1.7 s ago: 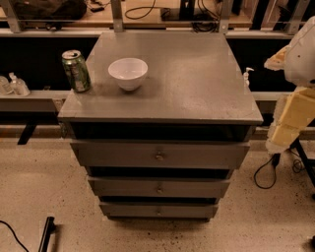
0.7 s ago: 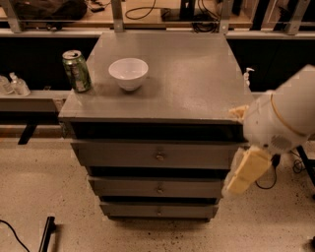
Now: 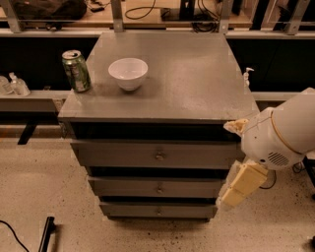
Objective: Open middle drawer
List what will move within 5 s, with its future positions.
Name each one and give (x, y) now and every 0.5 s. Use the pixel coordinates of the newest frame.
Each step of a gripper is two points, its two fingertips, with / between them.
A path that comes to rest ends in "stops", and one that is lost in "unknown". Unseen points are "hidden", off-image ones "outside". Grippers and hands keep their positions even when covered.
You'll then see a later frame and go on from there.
robot gripper: (225, 126)/(223, 207) (225, 151)/(222, 227) (226, 166)/(222, 239) (228, 176)/(224, 247) (217, 179)/(214, 243) (203, 178)/(202, 236) (197, 176)/(196, 230) (194, 174)/(193, 225) (191, 171)/(190, 219) (190, 174)/(188, 205) (190, 175)/(187, 199)

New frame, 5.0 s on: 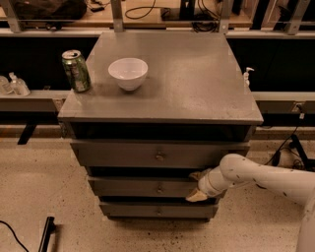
gray wooden drawer: (159, 186) (159, 190) (159, 191) (159, 191) (159, 191) (159, 191) (159, 191) (159, 191) (159, 193) (159, 196) (159, 200)
robot gripper: (190, 175)/(187, 199) (189, 183)/(187, 204) (187, 191)/(187, 216) (188, 191)/(189, 231) (189, 184)/(193, 235) (188, 181)/(194, 233) (188, 179)/(193, 229) (186, 184)/(188, 218) (184, 189)/(184, 212) (182, 196)/(182, 211) (181, 207)/(182, 216)

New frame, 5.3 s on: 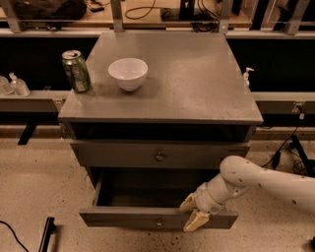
robot gripper: (180, 209)/(186, 230) (179, 194)/(192, 236) (180, 189)/(195, 239) (186, 187)/(195, 233) (190, 194)/(193, 220) (189, 201)/(190, 208) (187, 199)/(188, 202) (183, 197)/(184, 199) (183, 199)/(184, 201) (182, 202)/(184, 204) (182, 207)/(184, 209)

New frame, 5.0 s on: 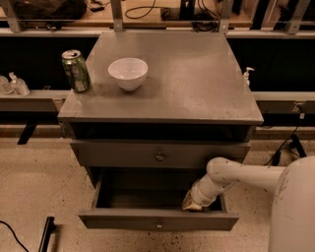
gray wooden drawer: (159, 202) (159, 205) (159, 209) (159, 211) (159, 211) (159, 211) (159, 211) (159, 212) (159, 213) (159, 214) (159, 216)
robot gripper: (182, 207)/(184, 209) (179, 214)/(181, 217) (177, 222)/(179, 225) (174, 227)/(177, 229) (173, 225)/(176, 228) (174, 221)/(176, 224) (171, 219)/(172, 221) (166, 223)/(168, 225) (161, 232)/(163, 234) (162, 235)/(164, 238) (162, 240)/(164, 242)

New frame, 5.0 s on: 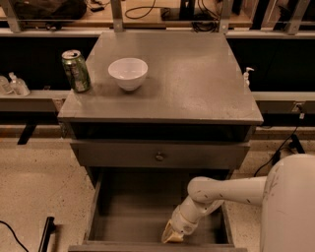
robot gripper: (162, 240)/(164, 242) (163, 239)/(165, 242) (163, 240)/(165, 242) (163, 240)/(165, 242) (163, 240)/(165, 242) (163, 240)/(165, 242) (163, 240)/(165, 242) (163, 240)/(165, 242) (163, 240)/(165, 242) (163, 232)/(165, 242) (163, 240)/(165, 242)

